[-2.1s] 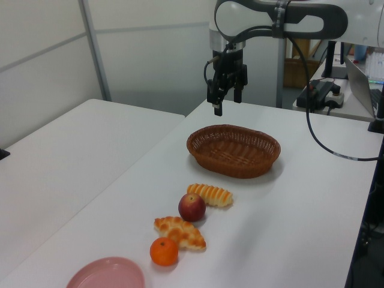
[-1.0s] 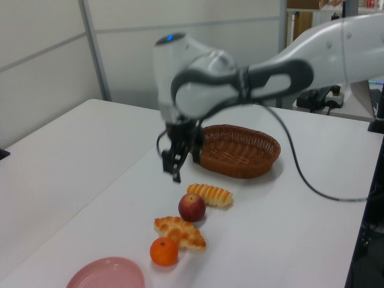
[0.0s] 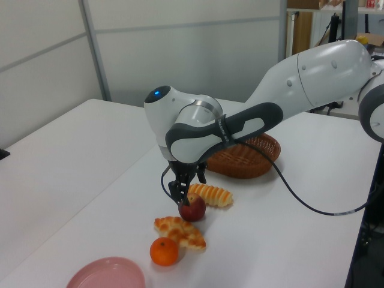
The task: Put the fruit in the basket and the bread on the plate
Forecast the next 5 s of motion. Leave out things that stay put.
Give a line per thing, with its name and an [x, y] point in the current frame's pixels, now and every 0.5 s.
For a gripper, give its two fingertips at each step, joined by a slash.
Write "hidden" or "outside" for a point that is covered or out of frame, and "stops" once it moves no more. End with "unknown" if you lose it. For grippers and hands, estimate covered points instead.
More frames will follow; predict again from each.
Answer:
red apple: [192, 208] [193, 206] [194, 205] [195, 204] [195, 192] [218, 139] [252, 131] [248, 147] [248, 160] stops
gripper: [203, 184]/[188, 204] [205, 186]/[191, 207] [204, 185]/[189, 206] [205, 194]/[191, 215] [201, 187]/[189, 206] [230, 127]/[215, 140] [265, 130]/[252, 142] [257, 136]/[244, 149] [235, 141]/[221, 155] [223, 169]/[210, 186] [226, 185]/[214, 202]

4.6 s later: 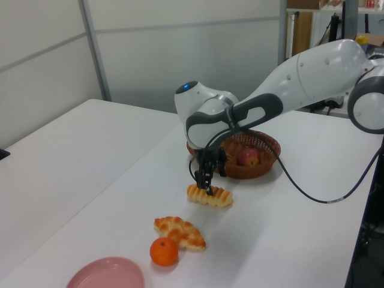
striped bread roll: [210, 196] [209, 196] [195, 192] [164, 206] [134, 249] [121, 270] [119, 274] stops
orange: [164, 251] [164, 251] [164, 251] [164, 251] [164, 251] [164, 251] [164, 251] [164, 251] [164, 251] [163, 250] [160, 240]
gripper: [224, 177]/[212, 194] [224, 188]/[215, 202] [210, 194]/[206, 199] [173, 201]/[172, 204] [147, 252]/[145, 256] [130, 270]/[126, 277] [131, 237]/[113, 258] [173, 204]/[157, 229] [178, 229]/[164, 256] [175, 237]/[162, 263] [171, 231]/[159, 252]

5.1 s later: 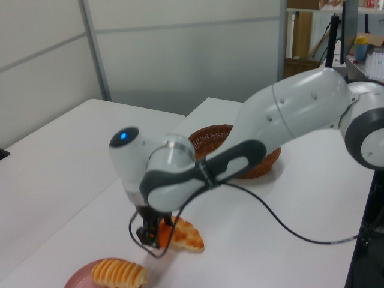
red apple: hidden hidden [248, 160] [241, 160] [233, 160] [233, 160] [233, 160] hidden [233, 160] hidden [233, 160]
orange: [158, 234] [186, 184] [208, 155] [215, 154] [215, 154] [215, 154] hidden hidden hidden hidden [215, 154]
golden croissant: [179, 233] [179, 233] [179, 233] [179, 233] [179, 233] [179, 233] [179, 233] [179, 233] [163, 223] [124, 243] [100, 272]
gripper: [169, 225]/[157, 246] [187, 169]/[172, 182] [225, 144]/[210, 154] [224, 149]/[210, 158] [228, 145]/[209, 157] [196, 178]/[179, 194] [187, 219]/[171, 241] [192, 228]/[179, 247] [175, 221]/[169, 228] [129, 248]/[125, 252] [111, 279]/[107, 285]

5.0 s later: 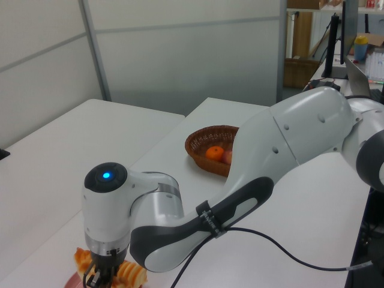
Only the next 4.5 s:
golden croissant: [100, 272] [96, 281] [94, 287] stops
gripper: [111, 279]/[107, 285] [114, 273]/outside [121, 255]/[99, 287] [181, 155]/[164, 173] [225, 135]/[208, 152] [230, 129]/[213, 145] [233, 121]/[215, 136] [235, 113]/[219, 128] [239, 107]/[222, 121] [241, 103]/[223, 117]

